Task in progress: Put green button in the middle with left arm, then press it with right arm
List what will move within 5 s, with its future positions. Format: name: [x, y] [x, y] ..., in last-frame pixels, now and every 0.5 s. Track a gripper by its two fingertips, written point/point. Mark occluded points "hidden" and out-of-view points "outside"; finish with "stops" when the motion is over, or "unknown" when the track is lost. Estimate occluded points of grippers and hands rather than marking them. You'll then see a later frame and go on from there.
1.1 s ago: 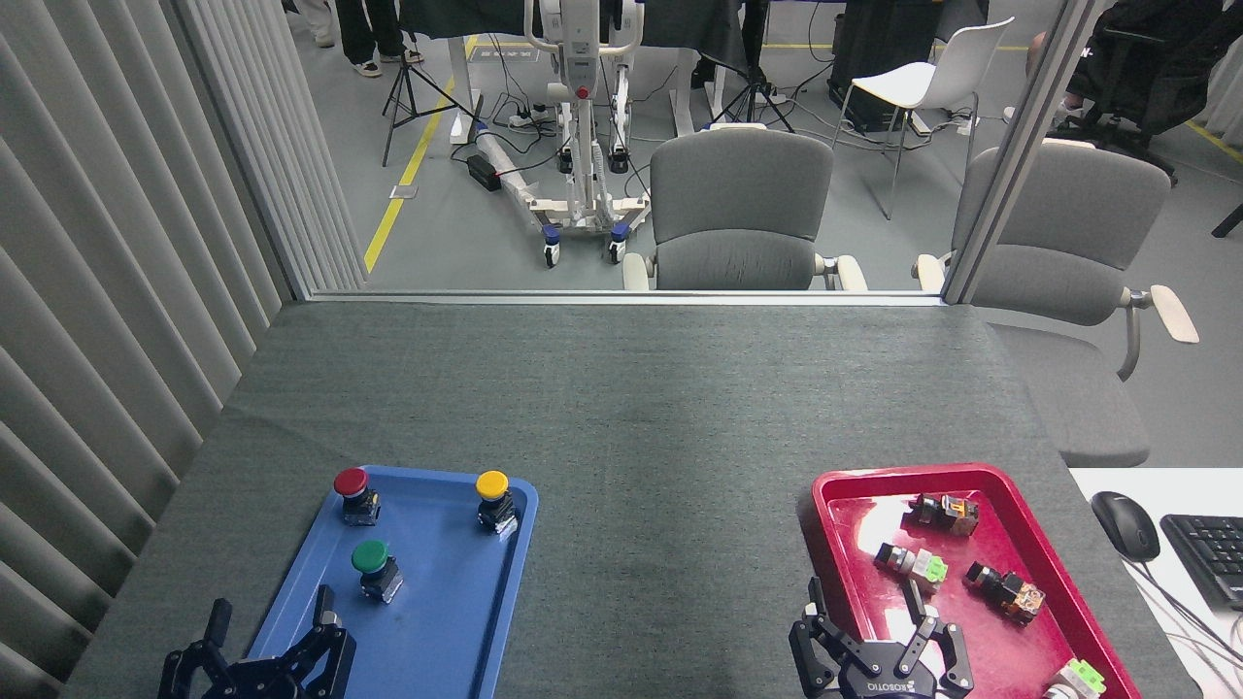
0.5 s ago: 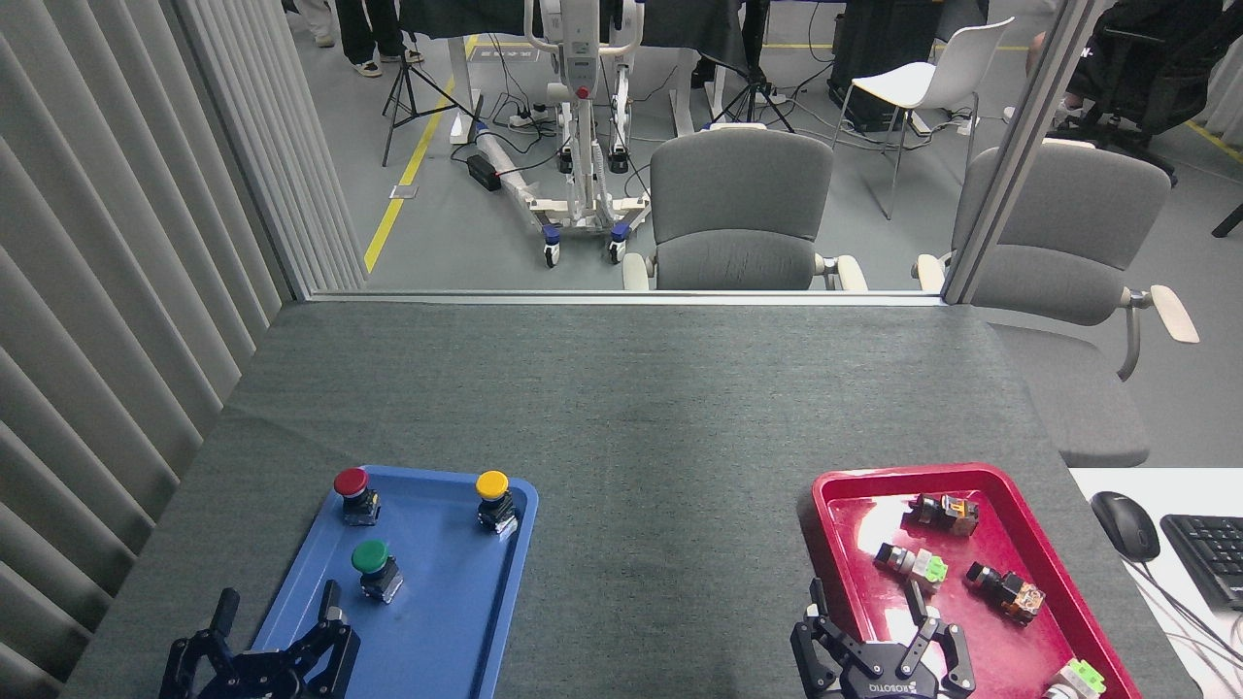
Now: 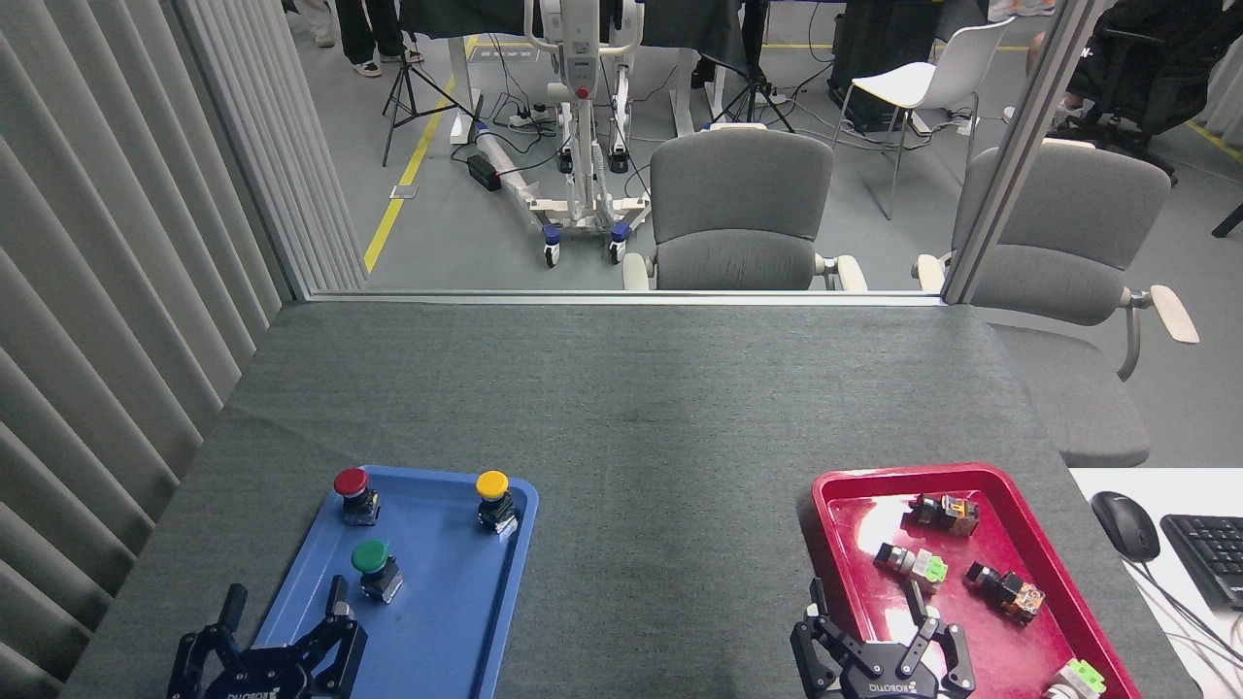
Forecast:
green push button: [375, 571] [375, 571] [375, 571] [375, 571] [375, 571] [375, 571] [381, 571] [452, 571] [629, 584] [665, 601] [666, 600]
robot's left gripper: [242, 580]/[335, 572] [244, 590]/[335, 585] [257, 593]/[345, 590] [275, 576]/[361, 578] [325, 579]/[396, 592] [347, 567]/[412, 581] [396, 560]/[405, 562] [421, 550]/[421, 550] [651, 576]/[651, 576] [643, 585]/[704, 626] [631, 581]/[697, 620]

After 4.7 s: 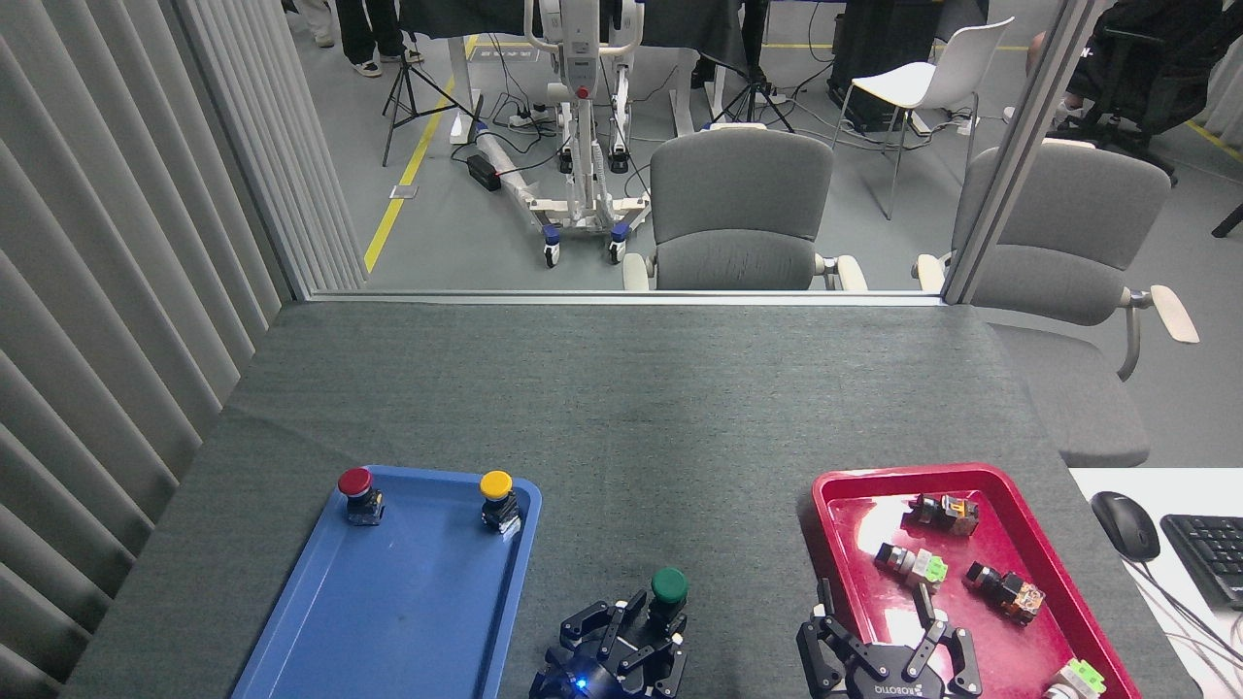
robot's left gripper: [631, 590]/[695, 628] [616, 575]/[684, 614] [330, 567]/[415, 572] [242, 584]/[330, 584] [229, 590]/[317, 587] [230, 598]/[316, 593] [230, 603]/[316, 596] [229, 605]/[314, 598] [227, 605]/[313, 598] [219, 606]/[305, 597] [218, 564]/[306, 559]
robot's right gripper: [912, 583]/[824, 581] [902, 577]/[815, 575] [830, 548]/[749, 552] [722, 533]/[692, 538] [686, 552]/[662, 557] [670, 567]/[665, 568] [669, 577]/[667, 578] [686, 564]/[675, 567] [765, 537]/[691, 543] [883, 574]/[796, 567] [901, 587]/[813, 579]

